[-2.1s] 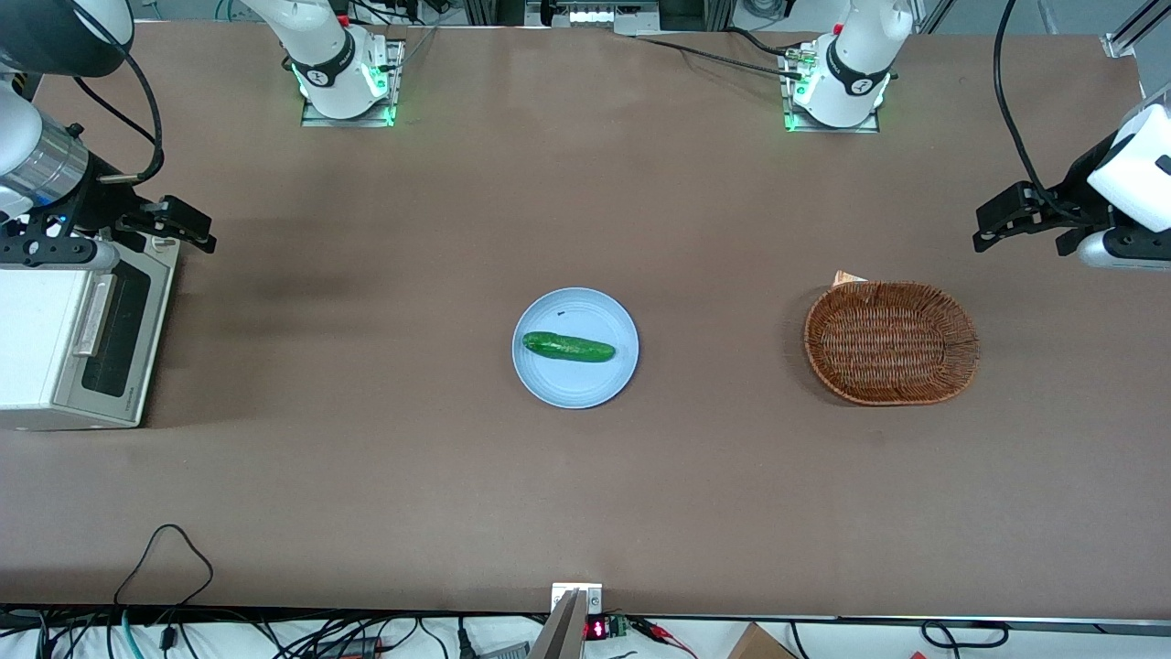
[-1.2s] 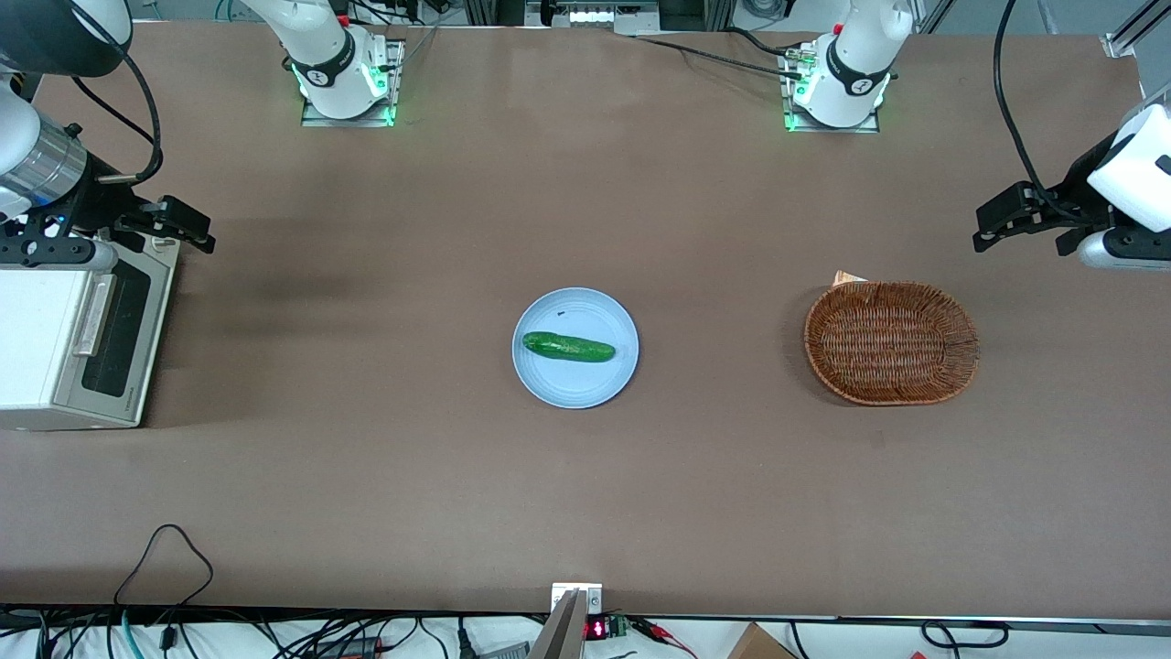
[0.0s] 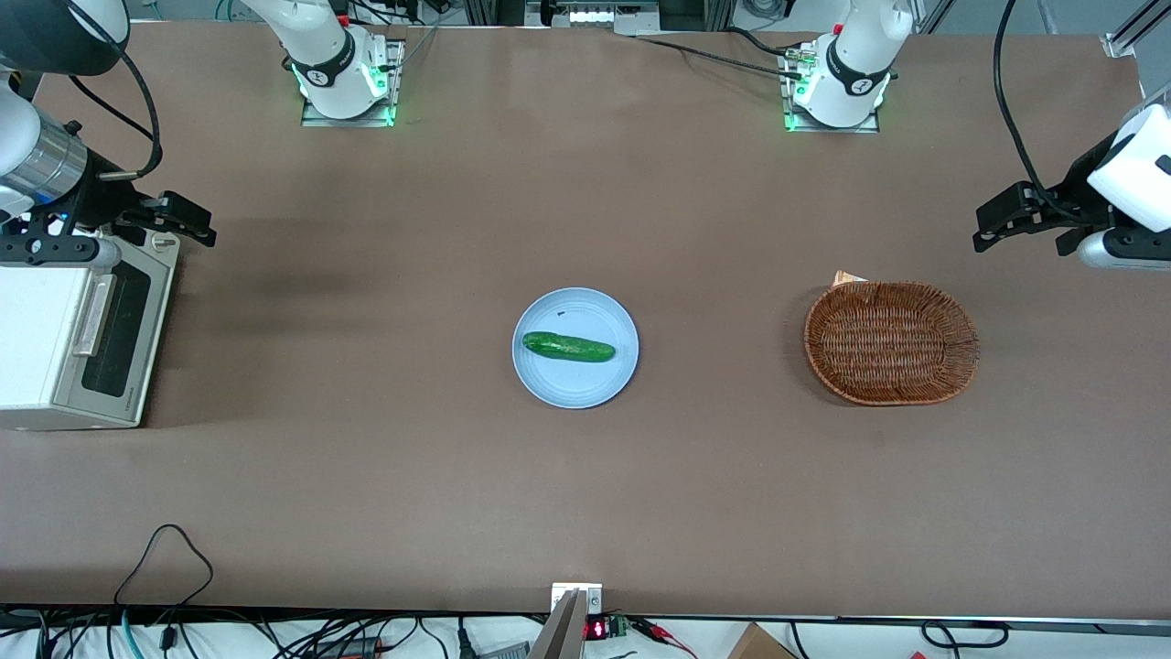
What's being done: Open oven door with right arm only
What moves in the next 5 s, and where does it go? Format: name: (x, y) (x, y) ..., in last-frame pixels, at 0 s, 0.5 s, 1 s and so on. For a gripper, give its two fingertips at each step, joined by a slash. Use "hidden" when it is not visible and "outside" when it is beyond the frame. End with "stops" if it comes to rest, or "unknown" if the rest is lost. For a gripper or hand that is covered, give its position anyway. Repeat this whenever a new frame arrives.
gripper: (147, 240)/(210, 241) (161, 241)/(212, 242) (189, 243)/(193, 243) (147, 216)/(148, 216) (100, 234)/(101, 234) (75, 278)/(76, 279) (94, 305)/(95, 305) (96, 314)/(97, 315) (90, 317)/(91, 317) (93, 318)/(94, 319) (133, 321)/(134, 322)

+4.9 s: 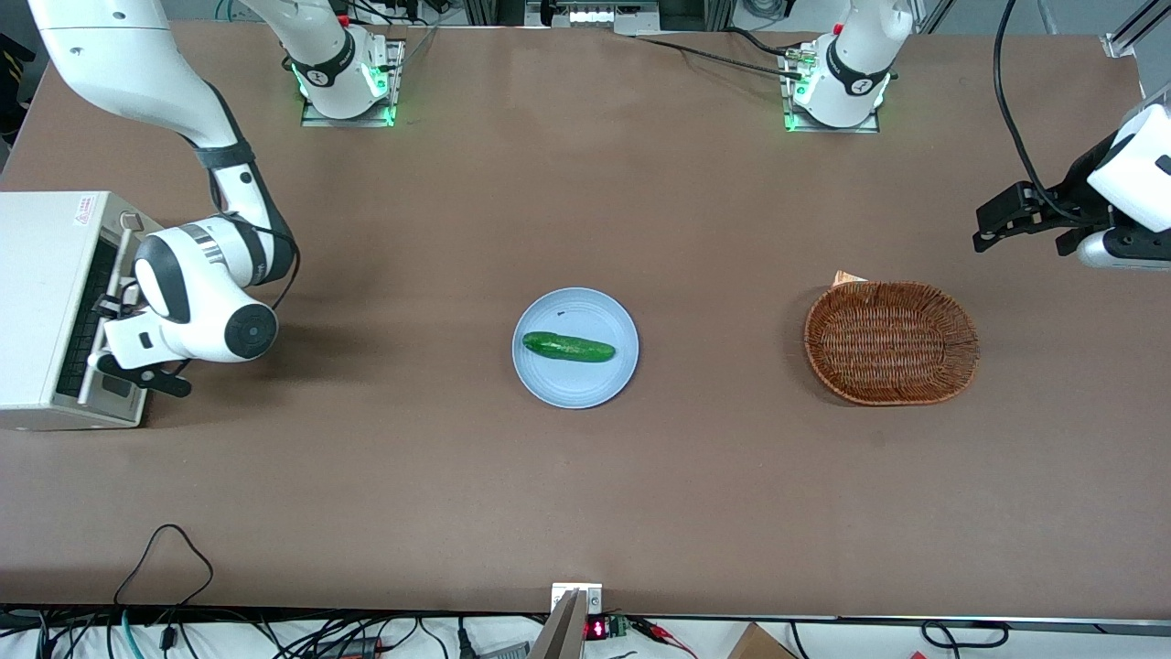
oven door with glass window: (123, 331) (144, 330) (164, 333) (179, 336) (187, 341) stops
gripper: (119, 320)/(120, 321) (166, 325)/(167, 326) (205, 334)/(207, 335) (227, 339)/(229, 340) (239, 339)/(240, 339) (254, 334)/(255, 334) (264, 332)/(270, 334) (235, 298)/(282, 316) (168, 275)/(229, 292) (155, 249)/(218, 262) (177, 252)/(240, 254)

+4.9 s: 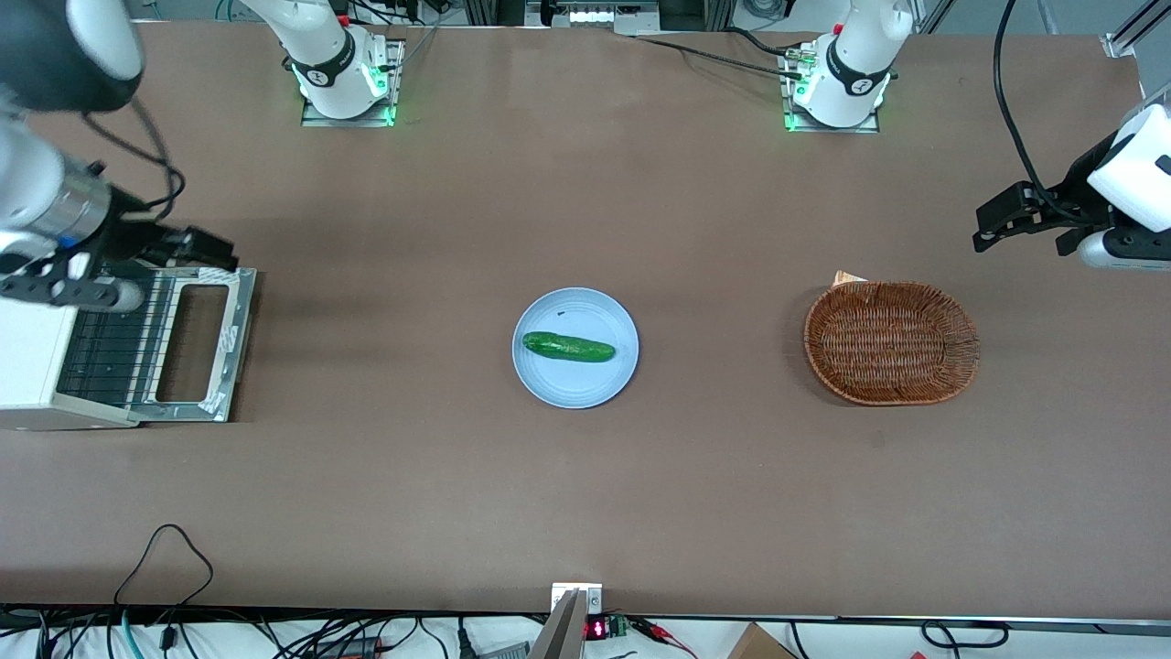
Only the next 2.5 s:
gripper: (168, 261)/(230, 267) (160, 229)/(222, 231) (163, 235)/(225, 236) (160, 243)/(223, 244) (146, 243)/(209, 246) (149, 245)/(211, 248)

